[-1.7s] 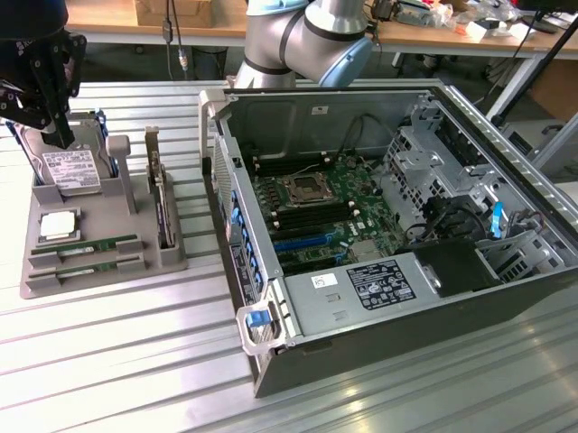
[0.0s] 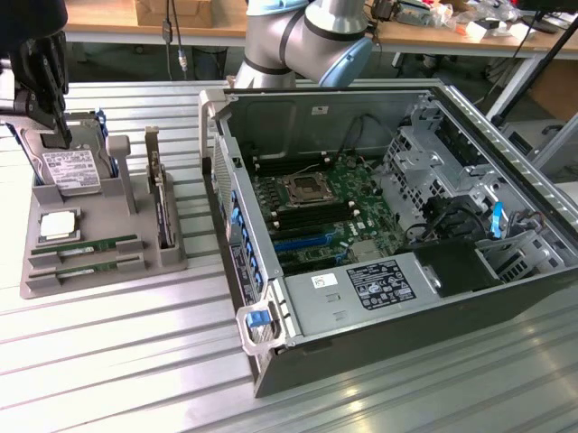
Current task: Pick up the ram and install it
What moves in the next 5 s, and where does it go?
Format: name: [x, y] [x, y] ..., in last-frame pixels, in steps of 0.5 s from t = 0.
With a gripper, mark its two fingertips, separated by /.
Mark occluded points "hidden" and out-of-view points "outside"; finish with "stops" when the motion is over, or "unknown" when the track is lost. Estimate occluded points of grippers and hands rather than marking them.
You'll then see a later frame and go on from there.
gripper: [59, 143]/[59, 143] [58, 143]/[58, 144] [58, 144]/[58, 144] [59, 137]/[57, 151] [61, 141]/[58, 155] [62, 145]/[60, 158] [63, 147]/[61, 161] [64, 149]/[62, 163] [66, 153]/[63, 167] [67, 156]/[65, 169] [68, 158]/[65, 172]

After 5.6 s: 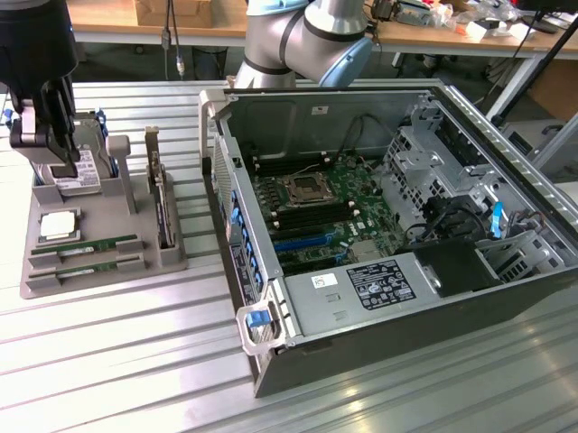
gripper: [69, 161]/[67, 174] [69, 163]/[67, 176] [71, 167]/[69, 180] [72, 169]/[70, 182] [73, 173]/[71, 186] [75, 176]/[73, 190] [76, 179]/[74, 192] [77, 183]/[75, 196] [78, 185]/[76, 198] [79, 189]/[78, 202] [81, 195]/[79, 208]

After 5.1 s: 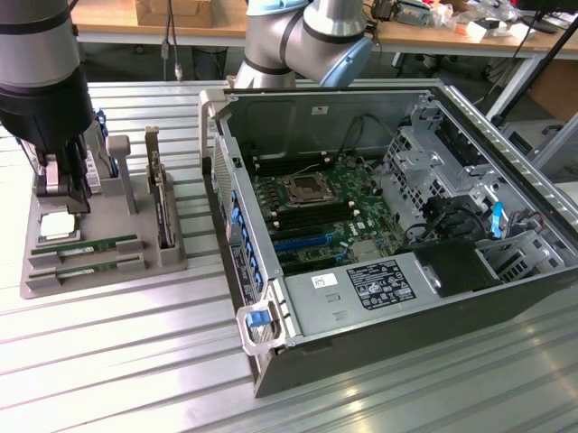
gripper: [81, 196]/[80, 209] [82, 202]/[81, 215] [84, 208]/[83, 221] [84, 214]/[84, 227] [85, 222]/[85, 236] [87, 229]/[86, 243] [89, 235]/[89, 248] [91, 239]/[91, 252] [93, 243]/[93, 256] [94, 245]/[93, 258] [95, 249]/[95, 262]

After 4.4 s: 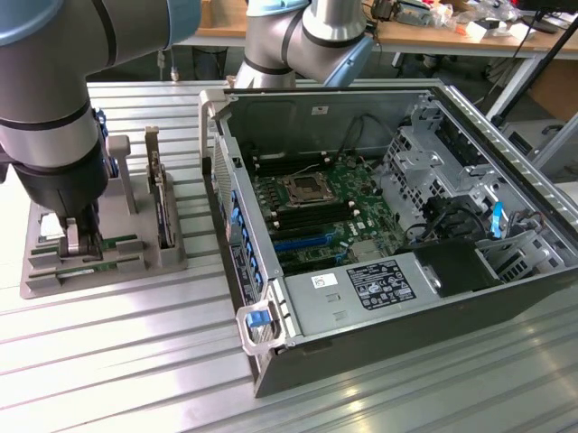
gripper: [93, 244]/[93, 258] [95, 248]/[95, 261] [95, 251]/[96, 264] [93, 255]/[94, 268] [90, 260]/[91, 273] [90, 260]/[91, 273] [90, 266]/[90, 267] stops

